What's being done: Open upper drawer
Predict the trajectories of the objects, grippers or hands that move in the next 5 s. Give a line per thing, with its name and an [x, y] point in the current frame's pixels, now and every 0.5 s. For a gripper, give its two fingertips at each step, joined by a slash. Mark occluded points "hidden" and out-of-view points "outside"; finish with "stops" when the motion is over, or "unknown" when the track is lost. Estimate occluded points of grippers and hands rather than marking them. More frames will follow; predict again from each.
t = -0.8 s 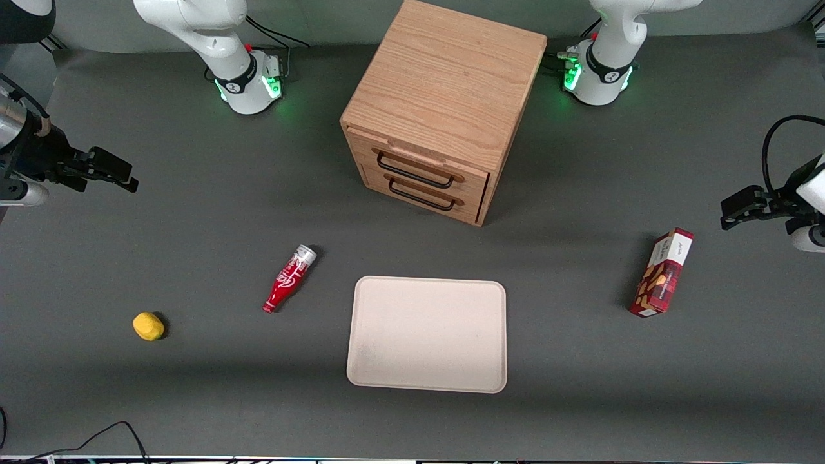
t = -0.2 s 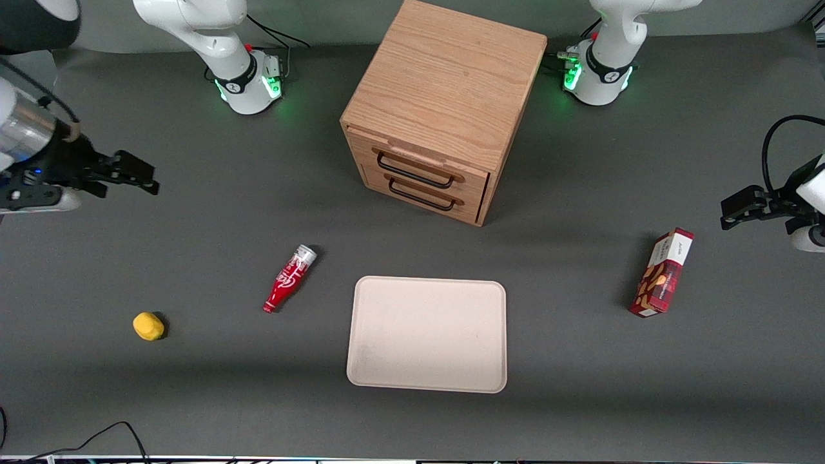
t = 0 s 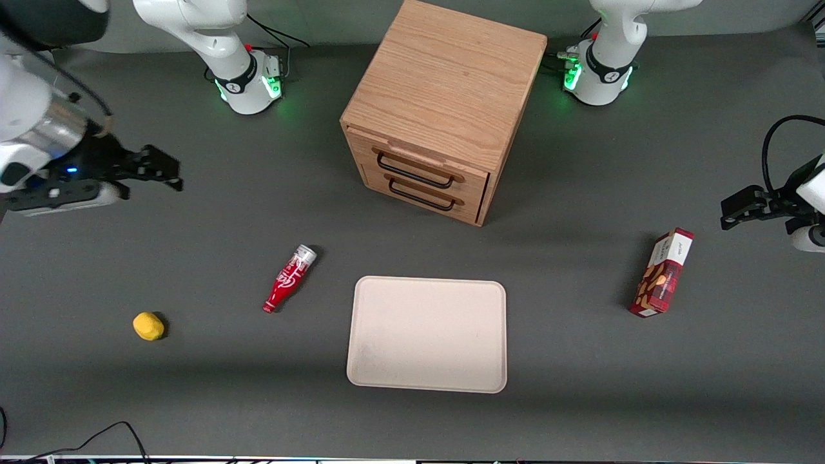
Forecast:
upper wooden drawer with black handle: [441, 116] [441, 116] [441, 116] [441, 116] [441, 116] [431, 136] [419, 164] [406, 194] [399, 207] stops
gripper: [134, 195]/[183, 186] [287, 185]/[323, 151] [386, 201]/[407, 162] [402, 208]/[420, 170] [400, 211]/[417, 174] [389, 236]/[406, 198] [364, 268]/[383, 230] [347, 299]/[369, 261] [339, 311]/[361, 272] [334, 318]/[359, 280] [337, 321]/[364, 282]

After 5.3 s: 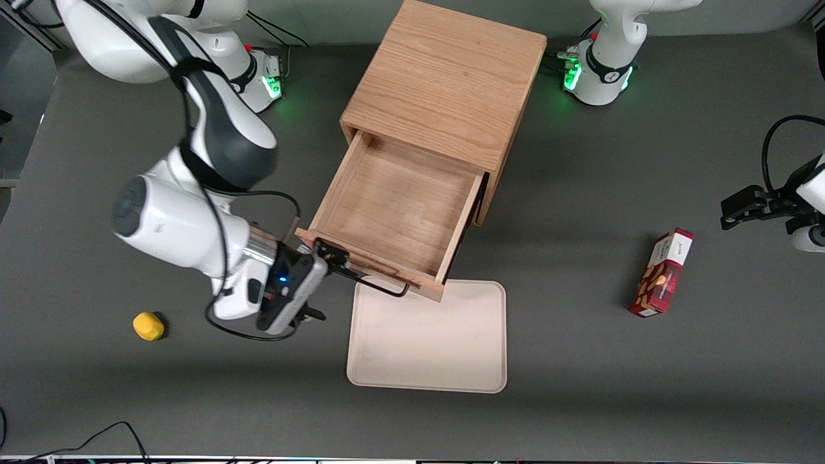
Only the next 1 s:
gripper: [325, 316]/[354, 276] [191, 281]/[229, 246] [94, 205]/[145, 197]

